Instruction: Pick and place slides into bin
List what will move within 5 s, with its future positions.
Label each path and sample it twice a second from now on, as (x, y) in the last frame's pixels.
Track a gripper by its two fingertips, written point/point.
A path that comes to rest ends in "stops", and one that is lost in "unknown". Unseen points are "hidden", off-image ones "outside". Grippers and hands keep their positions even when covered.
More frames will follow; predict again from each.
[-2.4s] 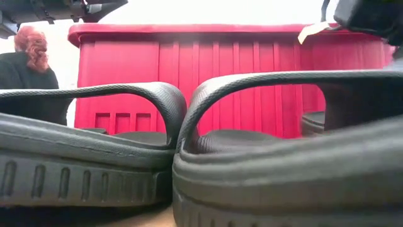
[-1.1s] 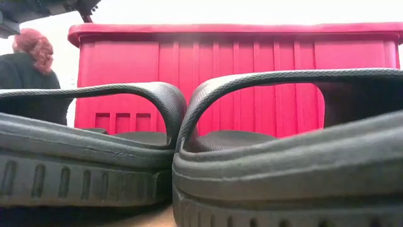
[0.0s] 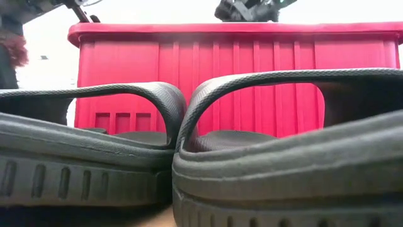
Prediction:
red plastic bin: (237, 91) (237, 91) (238, 90) (238, 90) (239, 89) (240, 89) (240, 89) (240, 89) (240, 89) (240, 89) (246, 90)
robot's right gripper: (208, 51)/(208, 52) (214, 86)/(213, 86) (221, 115)/(221, 116) (231, 121)/(230, 121) (234, 122)/(234, 122) (235, 123)/(232, 126) (222, 109)/(217, 111) (196, 94)/(195, 95) (182, 116)/(182, 116) (189, 146)/(189, 146) (200, 134)/(200, 134)

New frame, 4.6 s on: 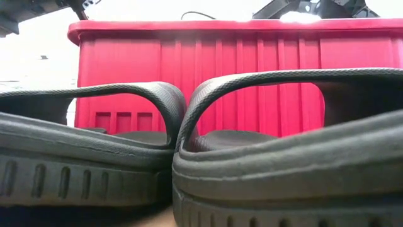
robot's left gripper: outside outside outside outside outside outside outside outside outside (260, 31)/outside (258, 114)/(275, 59)
robot's right gripper: (195, 147)/(195, 147) (197, 126)/(197, 126) (186, 33)/(186, 33) outside outside outside outside outside outside outside outside

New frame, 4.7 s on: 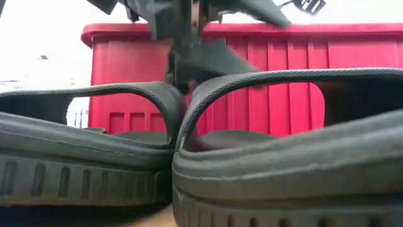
black slide sandal: (292, 154) (291, 148) (290, 145) hidden hidden (179, 14) hidden hidden hidden hidden hidden
robot's left gripper: (261, 74)/(278, 19) (255, 109)/(268, 59) outside outside outside outside (180, 48)/(180, 48) (183, 87)/(183, 87) (181, 115)/(181, 115) (183, 119)/(183, 119) (183, 123)/(182, 121)

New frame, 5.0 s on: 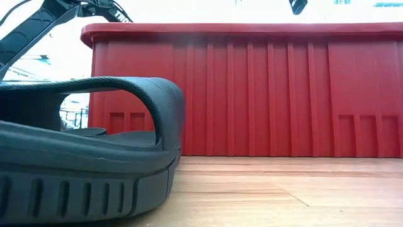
black slide sandal: (83, 152) (83, 152) (83, 152) (83, 152) (83, 152) (83, 152) (83, 152) (83, 152) (83, 153) (81, 130) (78, 126)
robot's left gripper: (183, 123)/(182, 121) (188, 119)/(185, 111) (191, 108)/(188, 100) (198, 7)/(196, 2) outside outside outside (154, 22)/(151, 15) (131, 89)/(103, 52) (60, 139)/outside (23, 89)/outside

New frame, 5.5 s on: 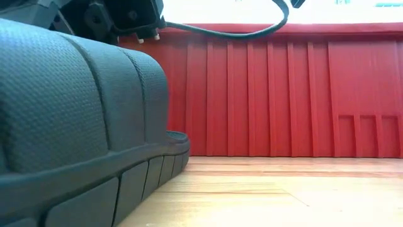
black slide sandal: (78, 126) hidden hidden hidden (209, 2) (219, 3) (227, 2) (228, 2) (226, 1) (222, 3) (233, 7)
robot's left gripper: (57, 100)/(9, 53) outside outside outside outside outside outside outside outside outside outside
robot's right gripper: outside outside outside outside outside outside outside outside outside (240, 3)/outside outside

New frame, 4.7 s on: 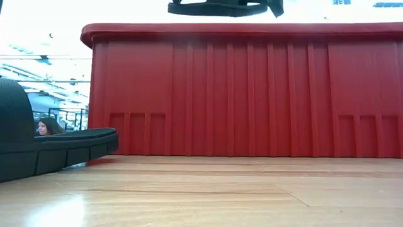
black slide sandal: (219, 4) (242, 10) (265, 17) (264, 18) (268, 24) hidden hidden hidden (271, 25) (260, 19) (259, 18)
robot's left gripper: outside outside outside outside outside outside outside outside outside outside (236, 7)/outside
robot's right gripper: (238, 6)/outside outside (281, 9)/(281, 9) (278, 13)/(278, 13) (287, 19)/(287, 19) (298, 58)/(298, 57) (303, 83)/(303, 83) (286, 51)/(286, 51) (277, 22)/(277, 22) (267, 19)/(267, 18) (265, 13)/(265, 13)

